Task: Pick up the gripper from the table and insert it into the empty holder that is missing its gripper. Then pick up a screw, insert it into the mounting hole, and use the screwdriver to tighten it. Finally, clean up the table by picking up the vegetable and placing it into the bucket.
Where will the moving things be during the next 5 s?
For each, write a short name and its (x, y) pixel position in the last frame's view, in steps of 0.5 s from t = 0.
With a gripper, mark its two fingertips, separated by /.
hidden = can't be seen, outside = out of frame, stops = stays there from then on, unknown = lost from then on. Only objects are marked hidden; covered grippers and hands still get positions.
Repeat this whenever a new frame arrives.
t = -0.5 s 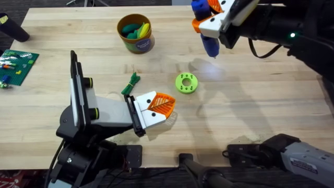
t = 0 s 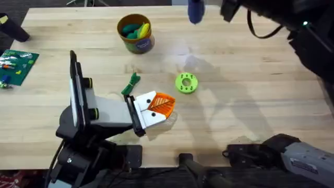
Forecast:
blue electric screwdriver: (196, 6) (187, 12) (178, 18) (171, 24) (166, 32) (161, 39) (154, 48) (148, 50) (145, 53) (144, 48) (144, 54)
robot's right gripper: outside outside outside outside (155, 4)/(155, 3) (149, 24)/(149, 23) (140, 37)/(139, 35) (132, 36)/(132, 34) (130, 41)/(130, 39) (127, 37)/(127, 35) (127, 44)/(127, 42)

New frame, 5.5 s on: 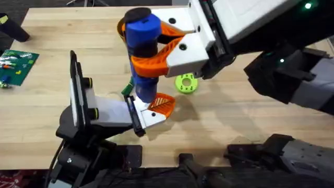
blue electric screwdriver: (144, 54) (145, 53) (146, 52) (146, 52) (145, 53) (146, 54) (146, 55) (146, 53) (144, 45) (143, 37) (142, 30)
robot's right gripper: (128, 44)/(128, 43) (130, 42)/(130, 40) (130, 42)/(130, 40) (130, 42)/(130, 40) (130, 43)/(129, 41) (130, 45)/(130, 43) (130, 46)/(130, 44) (131, 46)/(130, 44) (130, 46)/(130, 45) (130, 47)/(130, 45) outside

